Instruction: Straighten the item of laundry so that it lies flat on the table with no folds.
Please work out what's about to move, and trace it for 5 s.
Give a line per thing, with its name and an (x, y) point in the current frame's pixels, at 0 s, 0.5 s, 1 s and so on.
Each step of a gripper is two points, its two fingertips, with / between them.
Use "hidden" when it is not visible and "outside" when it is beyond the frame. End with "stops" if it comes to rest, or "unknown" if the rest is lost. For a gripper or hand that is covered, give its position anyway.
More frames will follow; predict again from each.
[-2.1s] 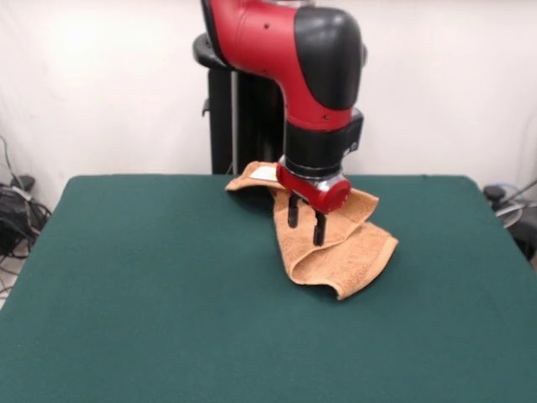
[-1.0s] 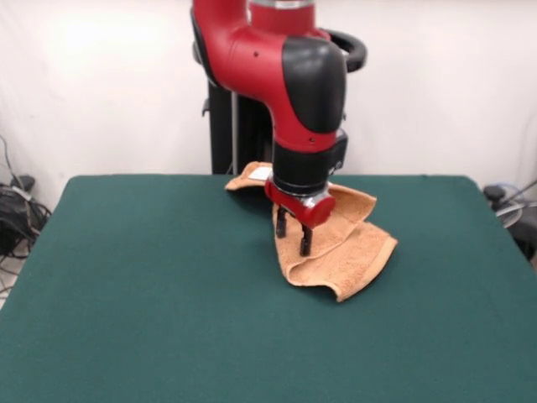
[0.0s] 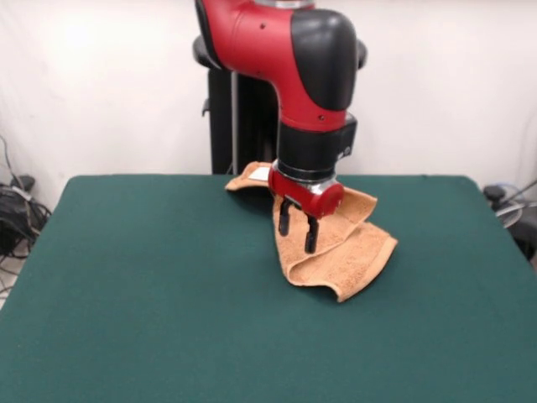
gripper: (306, 248)/(288, 236) (310, 249)/(291, 237) (320, 255)/(301, 244) (325, 265)/(306, 253) (324, 272)/(305, 260) (323, 272)/(306, 261) (313, 266)/(313, 266) (313, 266)/(313, 266) (320, 259)/(320, 259) (337, 217)/(337, 217) (332, 202)/(322, 197)

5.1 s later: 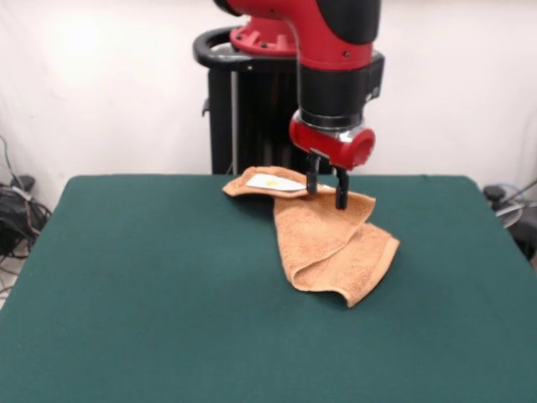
orange towel: (323, 237) (323, 237) (323, 237) (324, 236) (325, 234) (327, 230) (327, 228) (328, 226) stops
gripper: (333, 202)/(321, 196) (338, 204)/(317, 193) (332, 202)/(312, 191) (336, 208)/(318, 197) (350, 211)/(333, 200) (352, 207)/(337, 195) (352, 204)/(337, 193) (356, 203)/(341, 192) (357, 209)/(341, 199) (352, 206)/(350, 205) (352, 205)/(352, 205)

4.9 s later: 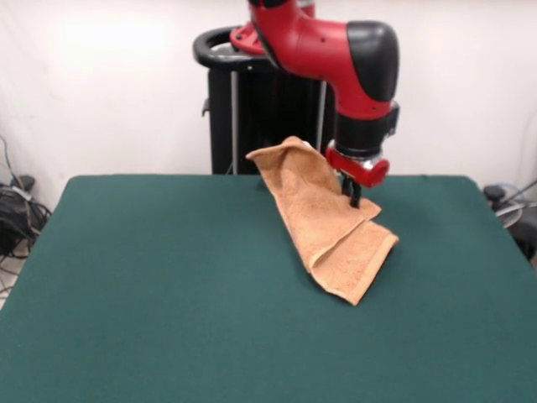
orange towel: (328, 222) (329, 222) (329, 220) (326, 218) (323, 216) (321, 210) (313, 200) (275, 205) (241, 206) (205, 194) (169, 191)
gripper: (352, 205)/(352, 205) (359, 203)/(359, 203) (366, 195)/(366, 195) (360, 186)/(360, 186) (354, 173)/(353, 173) (344, 153)/(343, 153) (315, 110)/(314, 110) (259, 105)/(258, 105) (215, 102)/(215, 102) (184, 86)/(184, 86) (149, 79)/(149, 79)

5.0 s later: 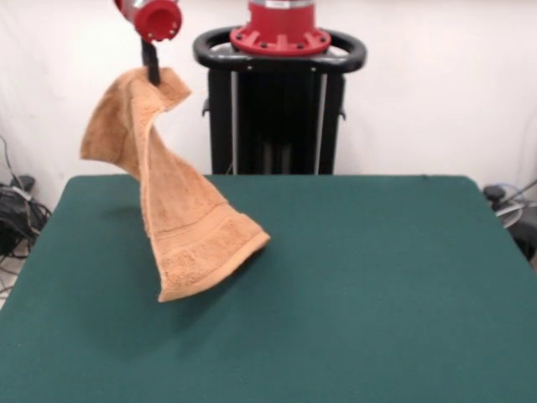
orange towel: (169, 191) (146, 191) (124, 179) (95, 169) (64, 160) (79, 165) (102, 175) (154, 187) (205, 201) (249, 230) (285, 268)
gripper: (152, 80)/(152, 79) (128, 78)/(128, 78) (116, 60)/(116, 60) (83, 43)/(83, 43) (67, 27)/(67, 27) (88, 35)/(88, 35) (119, 54)/(119, 54) (175, 77)/(175, 77) (234, 88)/(234, 88) (288, 120)/(288, 120) (341, 182)/(341, 182)

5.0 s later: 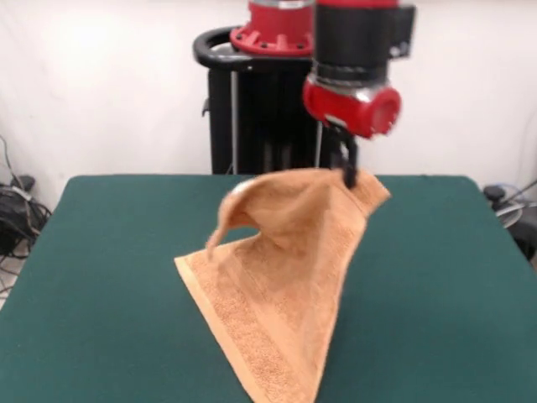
orange towel: (285, 268) (302, 285) (309, 290) (315, 295) (331, 301) (335, 304) stops
gripper: (341, 182)/(341, 182) (387, 216)/(386, 216) (402, 229)/(402, 228) (423, 251)/(423, 251) (457, 281)/(457, 281) (475, 313)/(460, 294) (482, 319)/(469, 300) (434, 282)/(429, 265) (402, 216)/(400, 203) (386, 232)/(382, 218) (384, 259)/(376, 245)

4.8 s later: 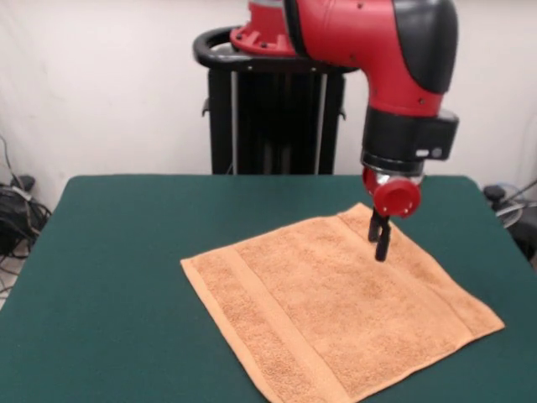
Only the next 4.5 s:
gripper: (377, 255)/(371, 241) (402, 262)/(393, 247) (414, 265)/(402, 251) (415, 265)/(402, 251) (416, 264)/(403, 251) (414, 264)/(402, 250) (416, 262)/(404, 248) (429, 234)/(416, 220) (421, 215)/(406, 202) (403, 210)/(387, 198)

